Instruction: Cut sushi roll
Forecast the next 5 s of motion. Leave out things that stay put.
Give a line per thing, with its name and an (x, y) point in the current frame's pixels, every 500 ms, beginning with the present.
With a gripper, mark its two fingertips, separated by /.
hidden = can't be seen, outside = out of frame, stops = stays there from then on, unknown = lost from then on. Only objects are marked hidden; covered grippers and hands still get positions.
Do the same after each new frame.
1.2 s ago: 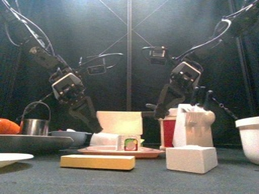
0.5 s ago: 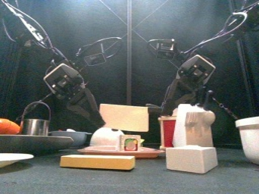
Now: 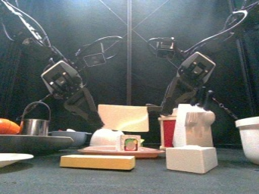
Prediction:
toy cleaver with black handle: (127, 117) (126, 121) (124, 120) (124, 120) (124, 120) (126, 121) (126, 121) (126, 120) (126, 123) (126, 126) (126, 133)
left gripper: (100, 128)/(102, 126) (98, 133)/(101, 130) (97, 131)/(100, 129) (97, 130)/(100, 128) (97, 130)/(100, 128) (98, 131)/(101, 129) (99, 132)/(102, 130) (99, 130)/(102, 128) (98, 133)/(101, 131) (98, 137)/(101, 134) (96, 144)/(99, 141)
right gripper: (164, 113)/(162, 111) (163, 115)/(161, 113) (161, 115)/(159, 113) (161, 115)/(159, 113) (161, 116)/(159, 113) (163, 117)/(161, 115) (163, 117)/(161, 115) (164, 115)/(161, 113) (164, 119)/(161, 116) (164, 122)/(161, 120) (164, 130)/(162, 128)

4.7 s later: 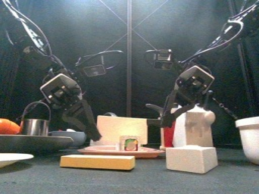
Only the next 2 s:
toy cleaver with black handle: (126, 130) (126, 136) (125, 137) (125, 133) (125, 130)
left gripper: (96, 140)/(100, 138) (96, 147)/(99, 144) (93, 148)/(97, 145) (92, 144)/(96, 141) (92, 141)/(96, 139)
right gripper: (163, 126)/(161, 124) (165, 133)/(162, 130) (167, 137)/(164, 134) (167, 132)/(164, 130) (167, 130)/(164, 127)

